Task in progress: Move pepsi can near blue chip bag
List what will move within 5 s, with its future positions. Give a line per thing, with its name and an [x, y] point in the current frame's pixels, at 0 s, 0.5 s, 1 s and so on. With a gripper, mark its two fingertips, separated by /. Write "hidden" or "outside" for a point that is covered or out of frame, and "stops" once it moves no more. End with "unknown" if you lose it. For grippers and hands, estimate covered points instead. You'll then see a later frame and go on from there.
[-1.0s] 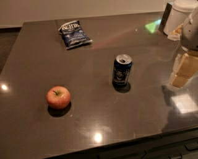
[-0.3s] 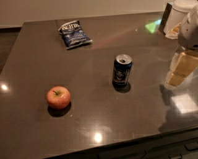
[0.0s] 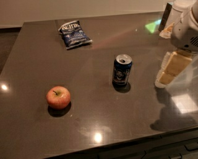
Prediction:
blue pepsi can: [122, 70] [122, 70] [122, 70] [122, 69] [122, 69] [121, 67] [118, 63] [110, 55] [102, 47] [98, 43] [90, 38]
robot gripper: [159, 85]/[161, 35] [142, 85]/[148, 38] [131, 84]/[139, 42] [124, 81]/[132, 47] [122, 76]/[128, 54] [120, 72]/[124, 57] [118, 67]/[122, 52] [109, 58]/[113, 45] [100, 50]/[105, 37] [95, 46]/[101, 34] [86, 39]/[93, 30]

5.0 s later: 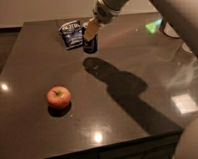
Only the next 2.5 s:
robot gripper: [86, 39]/[93, 30] [85, 39]/[92, 31] [83, 39]/[91, 31] [82, 39]/[91, 32] [83, 39]/[91, 33] [80, 42]/[94, 29]

